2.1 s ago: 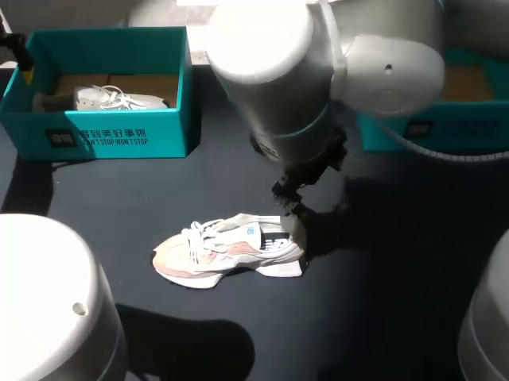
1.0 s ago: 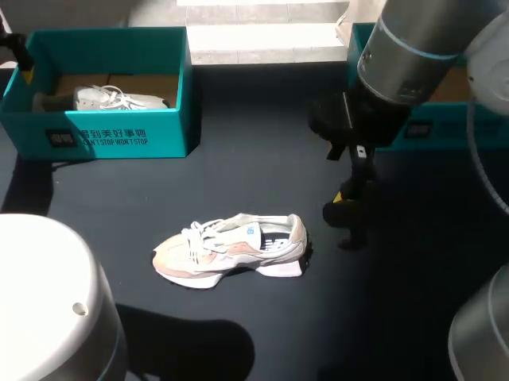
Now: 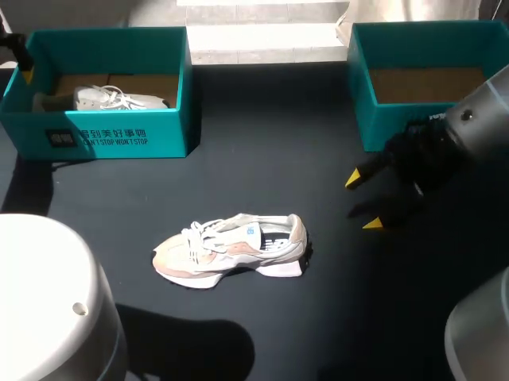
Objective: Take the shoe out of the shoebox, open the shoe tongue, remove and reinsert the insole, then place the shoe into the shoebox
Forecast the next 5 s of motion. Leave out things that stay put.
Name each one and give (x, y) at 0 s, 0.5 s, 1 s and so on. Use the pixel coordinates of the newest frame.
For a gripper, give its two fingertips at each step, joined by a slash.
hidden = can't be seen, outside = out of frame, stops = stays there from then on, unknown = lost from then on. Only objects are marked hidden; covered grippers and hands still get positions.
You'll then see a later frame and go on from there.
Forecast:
robot's right gripper: (364, 231)/(349, 193) (369, 231)/(355, 193) (375, 250)/(369, 212) (372, 265)/(368, 226) (367, 261)/(363, 223) (362, 264)/(357, 225) (334, 264)/(330, 227) (306, 268)/(301, 231) (286, 270)/(280, 234) (274, 274)/(270, 240) (281, 273)/(279, 239)

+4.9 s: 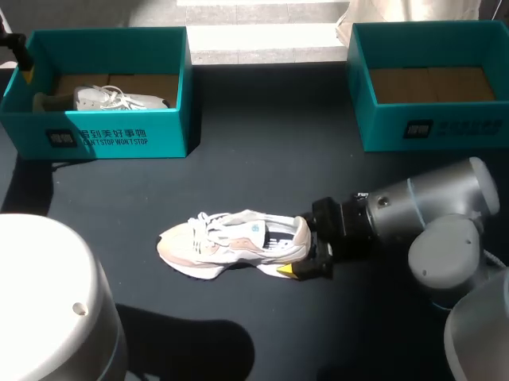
white and pink sneaker: (235, 244) (250, 246) stops
blue and black insole: (239, 246) (254, 247) stops
robot's left gripper: (27, 83)/outside (27, 83)/outside (27, 83)/outside (27, 83)/outside (49, 79)/(4, 87) (54, 79)/(13, 96) (91, 100)/(67, 126) (84, 100)/(84, 130) (95, 108)/(118, 131) (131, 124)/(168, 137) (135, 124)/(173, 137)
robot's right gripper: (278, 272)/(276, 239) (294, 272)/(290, 239) stops

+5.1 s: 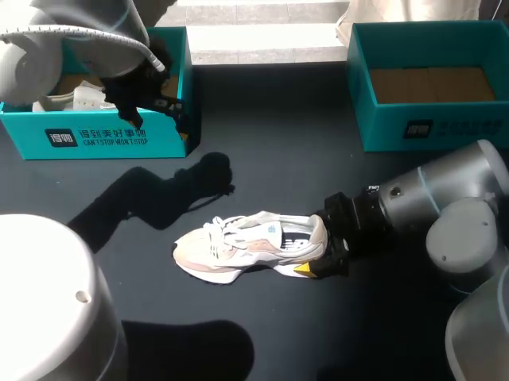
robot's left gripper: (141, 128)/(181, 138) (187, 160)/(231, 162) (218, 180)/(264, 182) (225, 197)/(271, 199) (246, 223)/(292, 226) (250, 233)/(293, 238) (233, 237)/(276, 242) (220, 232)/(252, 233) (226, 225)/(228, 225) (184, 224)/(186, 225) (174, 239)/(178, 239)

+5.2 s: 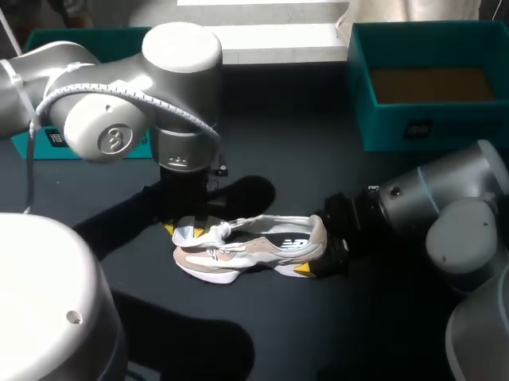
robot's left gripper: (176, 235)/(192, 237) (181, 198)/(219, 216) (223, 170)/(239, 192) (275, 200)/(275, 200) (275, 198)/(275, 198) (275, 198)/(275, 199) (274, 198)/(274, 199) (292, 235)/(292, 236) (280, 238)/(280, 239) (277, 251)/(277, 251) (274, 254)/(273, 257)

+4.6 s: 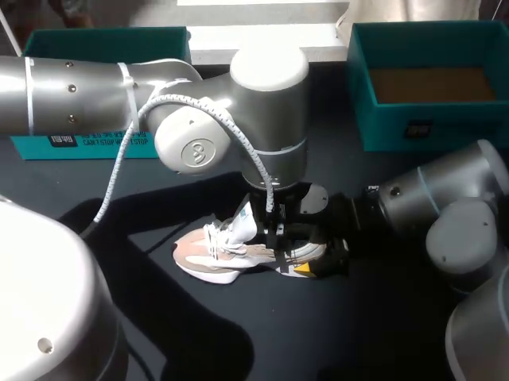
blue and black insole: (254, 248) (254, 248) (254, 248) (255, 247) (255, 245) (258, 240) (270, 232) (288, 227) stops
robot's left gripper: (277, 253)/(277, 254) (272, 250)/(271, 258) (274, 243)/(273, 259) (274, 256)/(274, 257) (271, 246)/(271, 247) (259, 236)/(259, 237) (280, 228)/(279, 230) (311, 226)/(309, 235) (294, 207)/(295, 248) (292, 213)/(296, 236) (296, 223)/(299, 237)

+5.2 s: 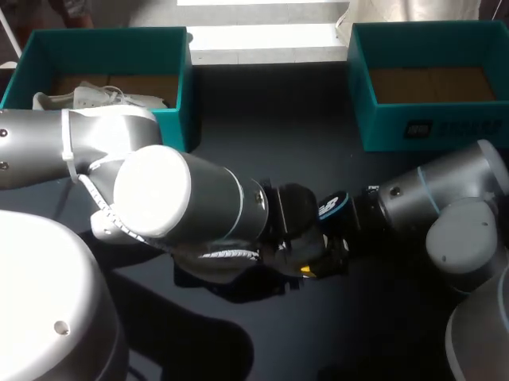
blue and black insole: (289, 228) (297, 223) (310, 200) (317, 167) (305, 151) (299, 148) (303, 138) (305, 145) (307, 156) stops
robot's left gripper: (299, 229)/(299, 231) (305, 229)/(305, 230) (317, 198)/(317, 200) (323, 162)/(324, 163) (302, 148)/(302, 150) (294, 146)/(293, 147) (295, 122)/(295, 123) (298, 122)/(297, 122) (299, 143)/(298, 143) stops

